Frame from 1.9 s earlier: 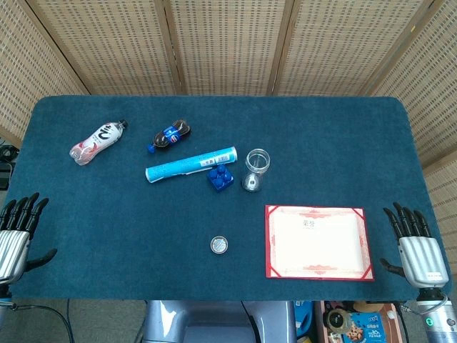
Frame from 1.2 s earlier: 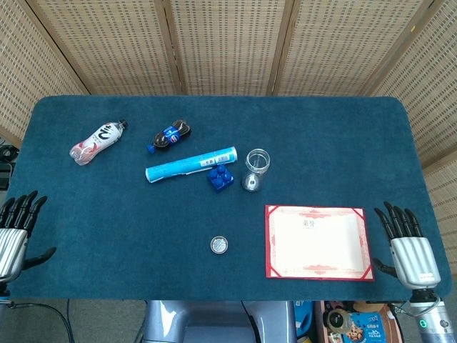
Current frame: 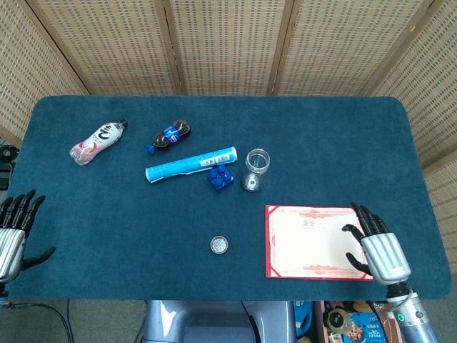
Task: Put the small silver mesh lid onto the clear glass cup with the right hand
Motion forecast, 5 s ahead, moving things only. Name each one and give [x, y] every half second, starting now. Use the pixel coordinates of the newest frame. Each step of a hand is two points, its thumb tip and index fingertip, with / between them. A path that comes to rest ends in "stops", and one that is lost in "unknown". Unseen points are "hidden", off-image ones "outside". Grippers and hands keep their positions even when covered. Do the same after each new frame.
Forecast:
right robot hand: [347, 254]/[342, 229] [287, 244]/[281, 231] [253, 242]/[246, 231] [239, 244]/[232, 234] [230, 246]/[223, 236] [224, 248]/[217, 238] [223, 249]/[216, 239] stops

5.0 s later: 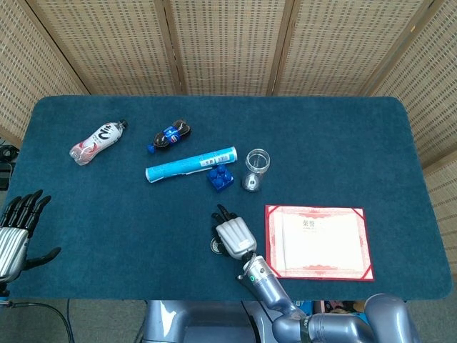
small silver mesh lid: [219, 245] [219, 245] [221, 245] [229, 241] [246, 227] [257, 207] [258, 188] [254, 172] [252, 161] [257, 156] [258, 159]
left robot hand: [61, 248]/[51, 197] [61, 248]/[51, 196] [62, 248]/[53, 196] [62, 248]/[54, 197] [62, 248]/[52, 196] [61, 247]/[51, 196] [59, 245]/[48, 194] [59, 243]/[48, 191] [59, 241]/[48, 190] stops
right robot hand: [220, 248]/[216, 238] [220, 247]/[217, 238] [221, 247]/[218, 237] [231, 242]/[227, 233] [248, 229]/[243, 219] [258, 208]/[254, 198] [259, 189]/[256, 178] [256, 173]/[253, 162] [254, 163]/[252, 151] [259, 157]/[257, 146] [260, 160]/[258, 149]

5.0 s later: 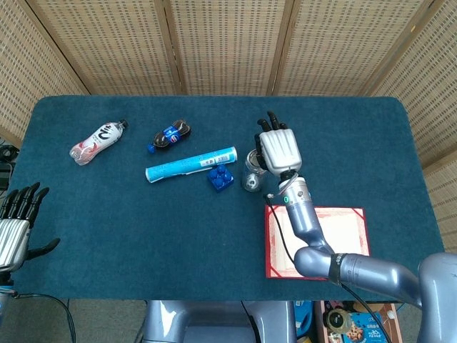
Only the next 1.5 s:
right robot hand: [260, 160]/[258, 149] [261, 162]/[257, 144] [265, 159]/[260, 136] [311, 184]/[310, 137]

